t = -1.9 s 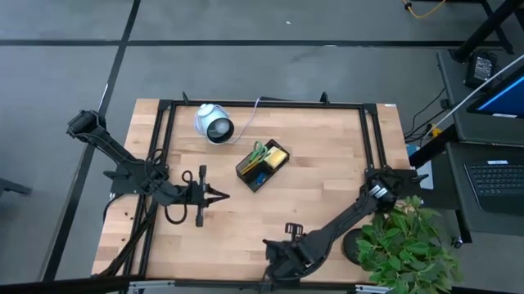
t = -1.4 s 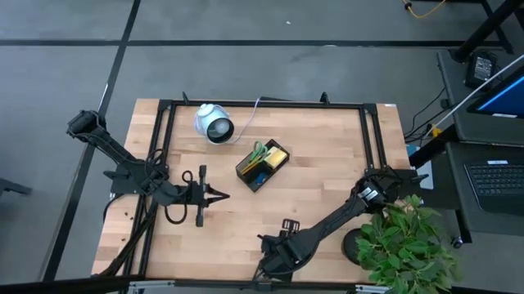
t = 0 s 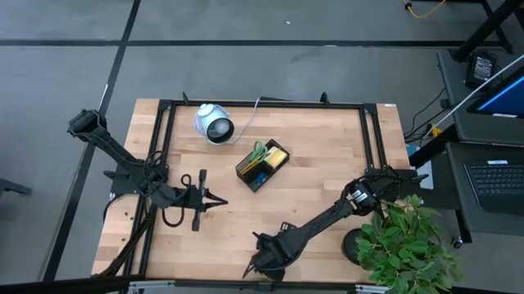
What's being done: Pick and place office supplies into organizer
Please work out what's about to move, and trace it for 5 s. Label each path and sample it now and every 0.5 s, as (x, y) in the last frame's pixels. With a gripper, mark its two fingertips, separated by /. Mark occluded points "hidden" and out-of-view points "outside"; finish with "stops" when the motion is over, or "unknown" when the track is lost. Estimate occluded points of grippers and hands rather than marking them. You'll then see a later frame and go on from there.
robot's left gripper: (228, 203)/(228, 203) (228, 204)/(228, 204) (228, 204)/(228, 204) (228, 203)/(228, 203) (228, 203)/(228, 203) (228, 203)/(228, 203) (224, 200)/(224, 200) (220, 195)/(220, 195) (215, 189)/(215, 189) stops
robot's right gripper: (277, 257)/(282, 246) (276, 254)/(280, 247) (278, 252)/(280, 248) (276, 250)/(277, 246) (266, 236)/(267, 232) (262, 220)/(262, 216) (258, 197)/(259, 193) (254, 185)/(254, 182) (256, 184)/(256, 180) (257, 179)/(257, 175) (257, 179)/(257, 175)

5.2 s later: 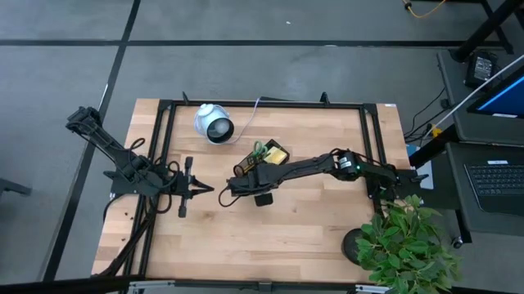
robot's left gripper: (214, 189)/(214, 189) (214, 189)/(214, 189) (215, 185)/(215, 185) (209, 181)/(209, 181) (209, 178)/(209, 178) (197, 165)/(197, 165) (202, 167)/(202, 167) (206, 163)/(206, 163) (208, 156)/(208, 156) stops
robot's right gripper: (258, 179)/(257, 175) (261, 181)/(259, 173) (260, 172)/(260, 171) (261, 164)/(261, 164) (269, 172)/(269, 172) (286, 163)/(286, 163) (295, 157)/(295, 157) (296, 160)/(296, 160) (307, 153)/(307, 152) (322, 157)/(322, 157) (321, 160)/(321, 160)

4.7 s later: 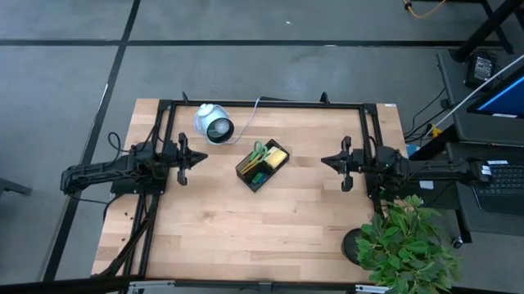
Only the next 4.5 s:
robot's right gripper: (321, 160)/(321, 159) (321, 162)/(321, 160) (321, 164)/(321, 162) (329, 168)/(329, 166) (329, 175)/(329, 173) stops

